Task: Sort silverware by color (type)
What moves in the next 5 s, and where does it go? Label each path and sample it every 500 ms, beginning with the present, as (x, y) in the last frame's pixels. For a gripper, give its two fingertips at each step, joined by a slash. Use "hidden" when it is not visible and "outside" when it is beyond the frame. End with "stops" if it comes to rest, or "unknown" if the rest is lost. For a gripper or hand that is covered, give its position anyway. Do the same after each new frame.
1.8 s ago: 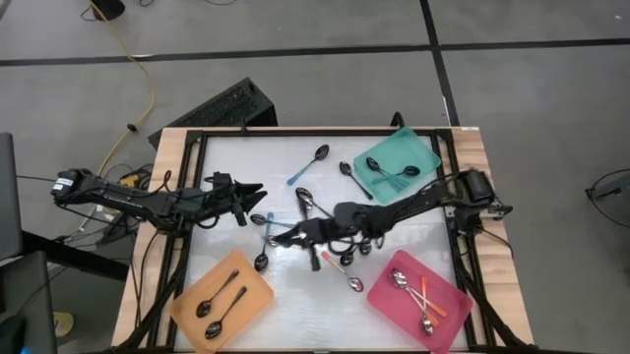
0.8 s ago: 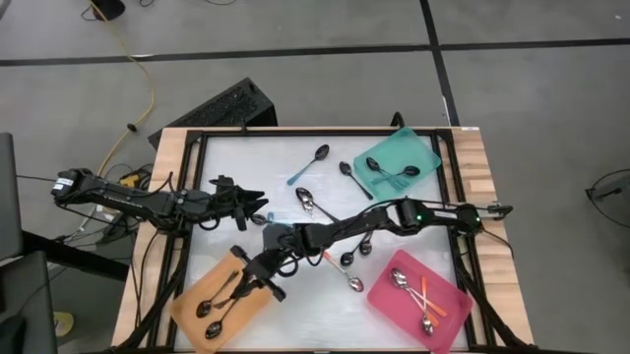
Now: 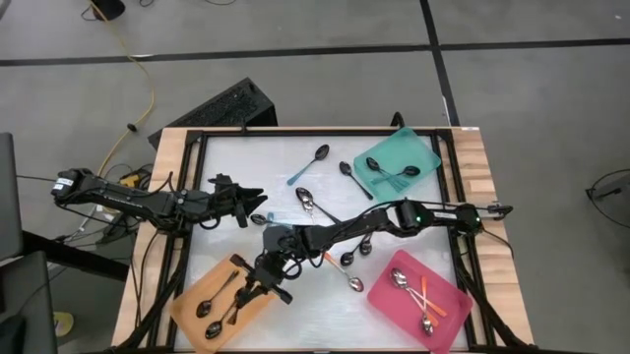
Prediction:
black spoon: (238, 303) (236, 303) (233, 304) (228, 304) (228, 298) (228, 298) (225, 300) (221, 302) stops
robot's left gripper: (263, 191)/(267, 196) (263, 190)/(267, 196) (263, 192)/(266, 197) (263, 192)/(266, 197) (263, 192)/(266, 197) (263, 192)/(266, 197) (263, 192)/(266, 197) (262, 190)/(266, 196) (253, 174)/(257, 181) (224, 151)/(228, 158) (222, 156)/(227, 163)
robot's right gripper: (239, 309)/(238, 309) (239, 314)/(239, 314) (231, 307)/(230, 306) (230, 304)/(230, 304) (229, 300)/(227, 298) (229, 300)/(227, 298) (230, 298)/(226, 293) (231, 297)/(227, 291) (231, 286)/(227, 281) (235, 265)/(232, 258) (272, 222)/(269, 215)

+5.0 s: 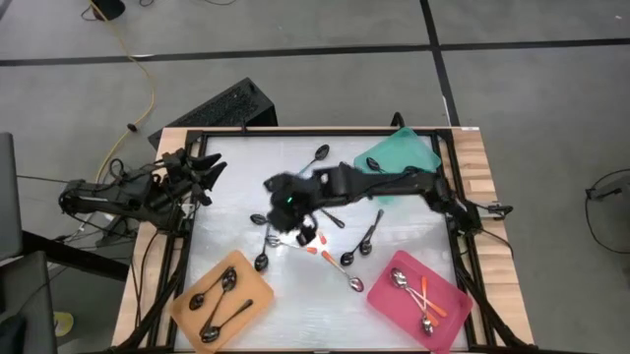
robot's left gripper: (222, 156)/(227, 163) (223, 157)/(227, 164) (225, 160)/(230, 167) (217, 154)/(222, 156) (224, 157)/(228, 162) (251, 174)/(255, 181) (253, 177)/(253, 185) (257, 185)/(255, 193) (270, 196)/(268, 205) (275, 203)/(274, 213) (281, 207)/(284, 216)
robot's right gripper: (272, 222)/(269, 215) (341, 175)/(339, 167) (404, 158)/(403, 150) (387, 160)/(388, 154) (362, 182)/(362, 175) (343, 212)/(341, 205) (354, 203)/(351, 195) (356, 212)/(354, 204) (354, 208)/(354, 200) (373, 201)/(372, 193) (365, 209)/(365, 202)

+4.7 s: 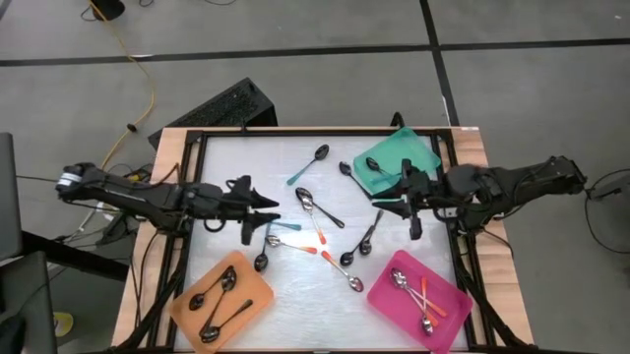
teal-handled spoon: (275, 222) (275, 222) (275, 222) (275, 222) (280, 217) (284, 212) (289, 202) (294, 189) (300, 192) (307, 195) (311, 197)
robot's left gripper: (279, 205)/(280, 215) (283, 206)/(286, 216) (290, 209)/(292, 219) (289, 217)/(290, 227) (282, 221)/(283, 227) (284, 218)/(284, 218) (300, 196)/(300, 196) (300, 176)/(300, 176) (303, 188)/(303, 188) (312, 192)/(312, 192) (314, 193)/(314, 193)
robot's right gripper: (372, 205)/(371, 197) (362, 211)/(362, 204) (359, 214)/(359, 207) (357, 217)/(357, 210) (356, 218)/(356, 211) (356, 217)/(356, 210) (353, 209)/(354, 202) (334, 203)/(335, 196) (313, 199)/(318, 181) (312, 201)/(316, 182) (304, 206)/(309, 188)

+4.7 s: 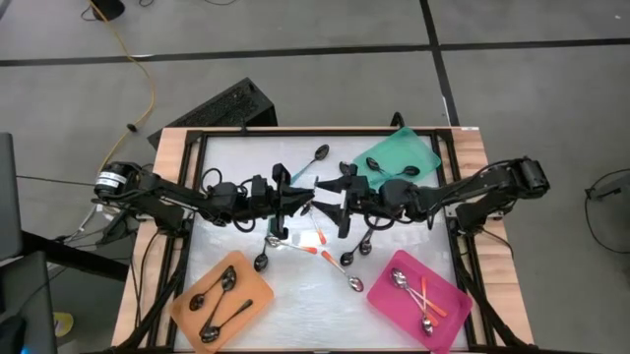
teal-handled spoon: (310, 197) (311, 197) (313, 198) (322, 192) (360, 166) (384, 157) (387, 163) (386, 169) (387, 173) stops
robot's left gripper: (313, 192)/(313, 192) (314, 195)/(314, 195) (315, 195)/(315, 195) (317, 195)/(316, 199) (319, 196)/(319, 206) (320, 199)/(321, 209) (321, 201)/(321, 211) (320, 199)/(321, 209) (320, 200)/(321, 210) (313, 222)/(314, 233) (293, 240)/(293, 251)
robot's right gripper: (311, 201)/(315, 183) (302, 204)/(307, 186) (301, 200)/(302, 198) (311, 194)/(311, 194) (362, 159)/(362, 159) (387, 158)/(387, 158) (391, 166)/(391, 165) (385, 169)/(386, 168) (380, 172)/(387, 166) (379, 160)/(387, 154) (378, 168)/(385, 161)

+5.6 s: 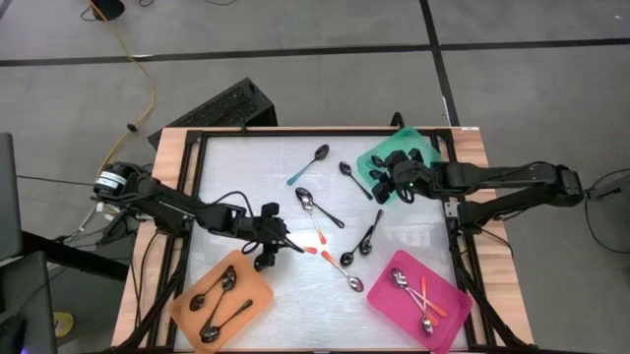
orange-handled silver spoon: (290, 245) (290, 245) (292, 238) (302, 230) (312, 215) (316, 204) (315, 204) (316, 203) stops
robot's left gripper: (290, 234)/(289, 245) (289, 237)/(288, 247) (286, 238)/(286, 238) (294, 230)/(294, 230) (317, 212)/(317, 212) (316, 202)/(316, 202) stops
robot's right gripper: (372, 171)/(380, 164) (372, 170)/(379, 163) (370, 170)/(378, 163) (373, 169)/(380, 162) (379, 187)/(382, 176) (350, 198)/(354, 186) (325, 200)/(330, 181) (321, 199)/(326, 181) (320, 197)/(325, 178) (320, 191)/(324, 175) (321, 186)/(322, 183)

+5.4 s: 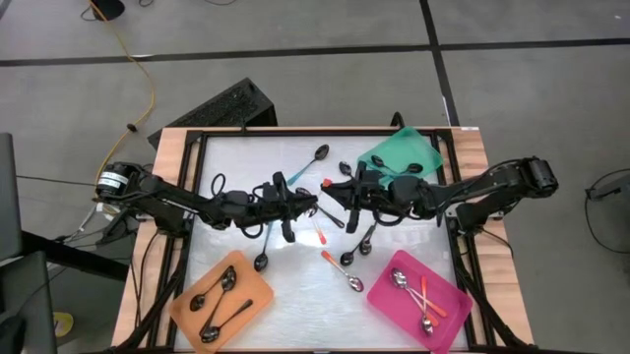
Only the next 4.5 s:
orange-handled silver spoon: (319, 199) (321, 202) (347, 220) (380, 243) (417, 286) (423, 300) stops
robot's left gripper: (317, 199)/(317, 199) (317, 199)/(319, 209) (316, 204)/(319, 215) (313, 208)/(317, 219) (312, 209)/(316, 219) (310, 203)/(315, 213) (310, 203)/(314, 213) (309, 204)/(313, 214) (306, 206)/(311, 216) (290, 211)/(297, 219)
robot's right gripper: (322, 185)/(322, 185) (322, 190)/(322, 190) (333, 206)/(333, 206) (375, 230)/(375, 230) (413, 273)/(413, 273) (417, 292)/(417, 292) (409, 285)/(409, 284) (407, 286)/(410, 282) stops

